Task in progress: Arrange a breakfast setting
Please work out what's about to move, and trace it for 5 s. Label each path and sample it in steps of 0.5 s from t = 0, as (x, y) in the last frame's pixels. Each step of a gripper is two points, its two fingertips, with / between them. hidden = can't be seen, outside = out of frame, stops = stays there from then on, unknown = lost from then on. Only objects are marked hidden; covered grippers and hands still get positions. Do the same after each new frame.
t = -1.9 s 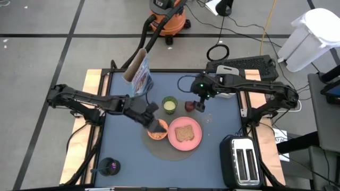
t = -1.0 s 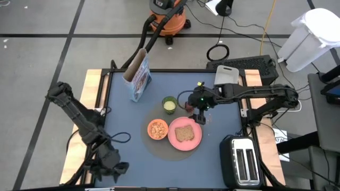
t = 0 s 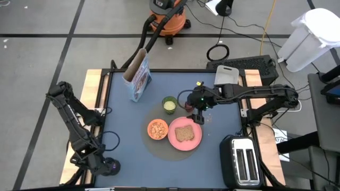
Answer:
robot's left gripper: (86, 170)/(100, 174) (87, 170)/(101, 174) (89, 170)/(102, 174) (90, 170)/(101, 174) (92, 171)/(99, 173) stops

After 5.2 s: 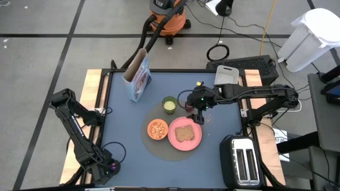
iridescent metal spoon: (104, 168) (104, 168) (104, 167) (101, 167) (97, 165) (117, 148) (130, 129) (140, 128) (143, 129) stops
robot's left gripper: (93, 173)/(95, 175) (93, 173)/(94, 174) (94, 175)/(94, 176) (92, 176)/(92, 176) (83, 174)/(83, 174) (106, 162)/(106, 162) (131, 139)/(131, 139) (141, 137)/(141, 137) (145, 137)/(145, 137) stops

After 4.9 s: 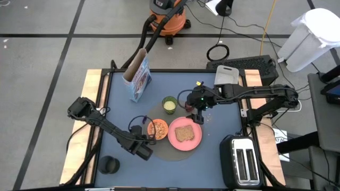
robot's left gripper: (143, 138)/(144, 138) (144, 138)/(146, 138) (142, 140)/(145, 141) (136, 138)/(139, 139) (134, 120)/(136, 122) (117, 89)/(118, 93) (114, 89)/(116, 92) (119, 93)/(120, 96) (120, 95)/(121, 99) (113, 85)/(115, 88) (119, 92)/(121, 94)
robot's right gripper: (186, 117)/(187, 104) (186, 117)/(187, 104) (186, 117)/(187, 104) (186, 117)/(187, 104) (200, 111)/(200, 97) (215, 105)/(213, 89) (224, 101)/(222, 87) (219, 101)/(219, 95) (218, 99)/(218, 96) (216, 96)/(216, 96) (211, 96)/(211, 96)

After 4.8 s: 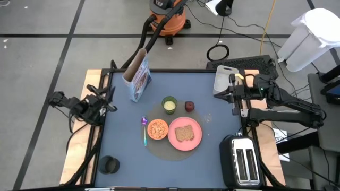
robot's left gripper: (113, 84)/(115, 87) (122, 98)/(123, 99) (126, 113)/(126, 113) (129, 111)/(129, 111) (131, 99)/(131, 99) (133, 99)/(133, 99) (130, 96)/(130, 96) stops
robot's right gripper: (214, 96)/(214, 96) (208, 97)/(208, 97) (207, 96)/(207, 96) (207, 97)/(207, 97) (207, 96)/(207, 96) (208, 97)/(208, 97) (218, 100)/(218, 100) (215, 106)/(215, 106) (215, 109)/(215, 109) (213, 110)/(213, 110) (211, 104)/(211, 104)

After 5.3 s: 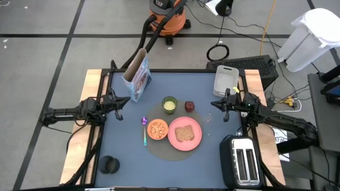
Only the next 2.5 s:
robot's right gripper: (210, 104)/(210, 104) (210, 108)/(210, 108) (213, 116)/(213, 116) stops

